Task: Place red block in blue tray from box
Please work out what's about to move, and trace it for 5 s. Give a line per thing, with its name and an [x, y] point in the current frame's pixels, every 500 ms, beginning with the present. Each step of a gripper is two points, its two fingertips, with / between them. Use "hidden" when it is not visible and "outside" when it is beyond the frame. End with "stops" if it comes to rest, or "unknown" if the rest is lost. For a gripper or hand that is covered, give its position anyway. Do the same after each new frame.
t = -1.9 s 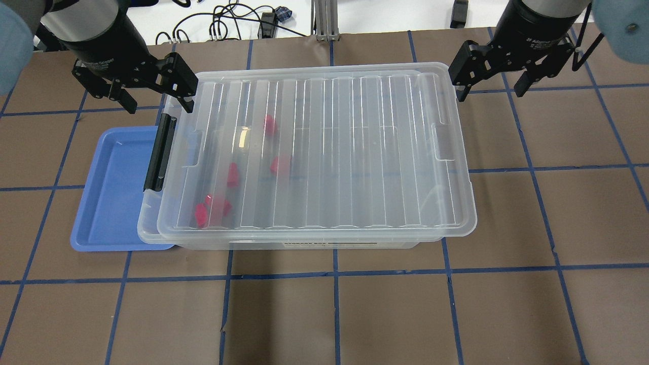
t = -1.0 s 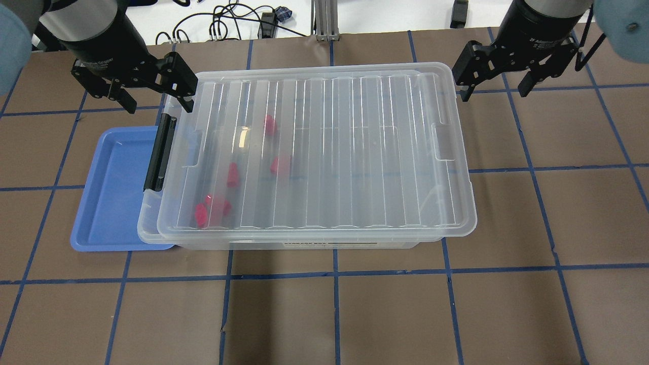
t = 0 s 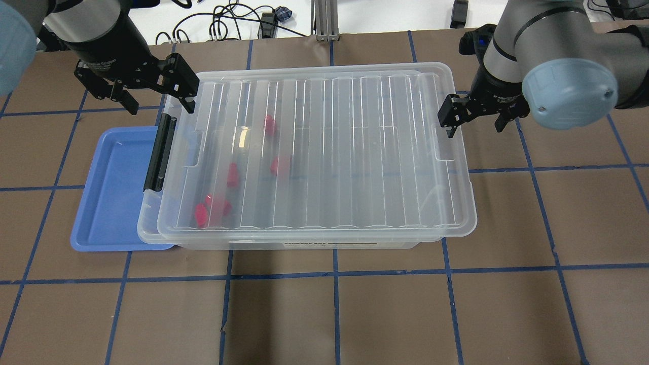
clear plastic box lid: [317, 151] [319, 151] [320, 151] [323, 151] [343, 149] [362, 148] [381, 149] [400, 150] [411, 150] stops
robot's left gripper: [139, 110]/[191, 109] [138, 111]/[190, 109] [146, 118]/[197, 116] [149, 122]/[199, 120] [149, 127]/[198, 124] [154, 130]/[203, 128] [163, 130]/[209, 128] [178, 137]/[220, 136] [192, 158]/[230, 158] [203, 161]/[240, 162] [208, 165]/[243, 167]
robot's right gripper: [451, 134]/[495, 129] [449, 134]/[492, 130] [450, 136]/[493, 131] [462, 137]/[506, 130] [481, 136]/[526, 129] [507, 134]/[554, 129] [527, 134]/[576, 131] [544, 138]/[593, 135] [548, 135]/[598, 131] [547, 101]/[601, 98] [494, 91]/[551, 90]

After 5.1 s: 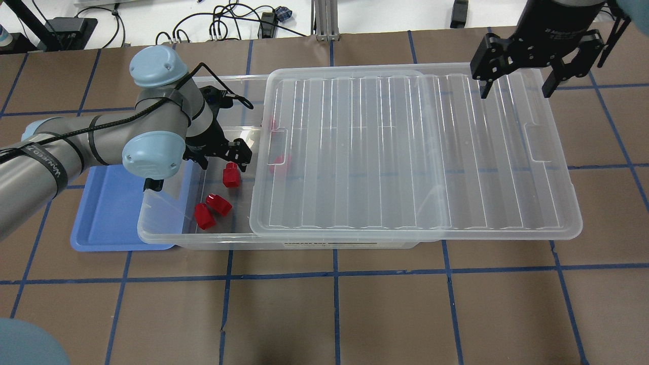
red block: [232, 175] [232, 176] [231, 176] [223, 165] [212, 149] [189, 142] [146, 151] [105, 161] [120, 177] [130, 185] [136, 186]
robot's left gripper: [208, 167]/[243, 168] [212, 177]/[246, 176] [217, 179]/[248, 178] [227, 178]/[239, 177] [217, 158]/[231, 157] [182, 140]/[197, 139] [125, 147]/[140, 144] [104, 167]/[118, 164] [122, 185]/[135, 184] [122, 186]/[139, 184] [93, 166]/[130, 162]
robot's right gripper: [485, 94]/[542, 94] [464, 104]/[521, 108] [459, 103]/[515, 106] [458, 101]/[514, 105] [458, 99]/[513, 103] [458, 99]/[514, 103] [460, 97]/[516, 101] [468, 95]/[524, 98] [520, 91]/[577, 91] [594, 98]/outside [627, 124]/outside

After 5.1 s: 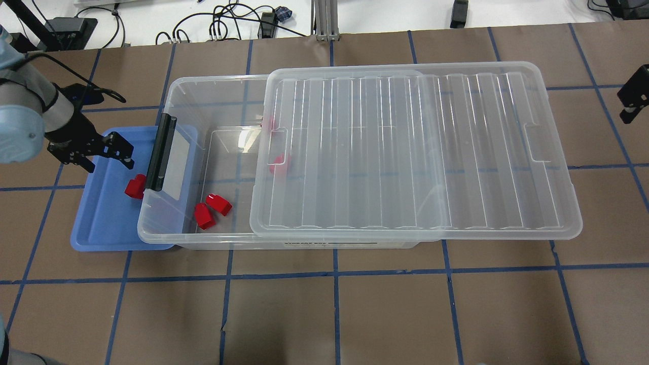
clear plastic box lid: [411, 150] [411, 150] [411, 150] [392, 148] [363, 148] [338, 149] [325, 149] [313, 150] stops
robot's left gripper: [90, 160]/[128, 156] [110, 126]/[156, 121] [149, 122]/[200, 116] [150, 118]/[201, 112] [145, 117]/[196, 110] [146, 119]/[197, 113] [145, 118]/[195, 112] [143, 114]/[194, 108] [143, 111]/[194, 105] [144, 107]/[195, 101] [143, 102]/[193, 97]
robot's right gripper: [626, 129]/outside [605, 150]/outside [575, 150]/[622, 147] [547, 145]/[594, 142] [510, 138]/[556, 135] [483, 138]/[529, 134] [469, 140]/[514, 135] [463, 134]/[507, 130] [481, 97]/[531, 91] [469, 87]/[524, 81] [461, 87]/[516, 82]

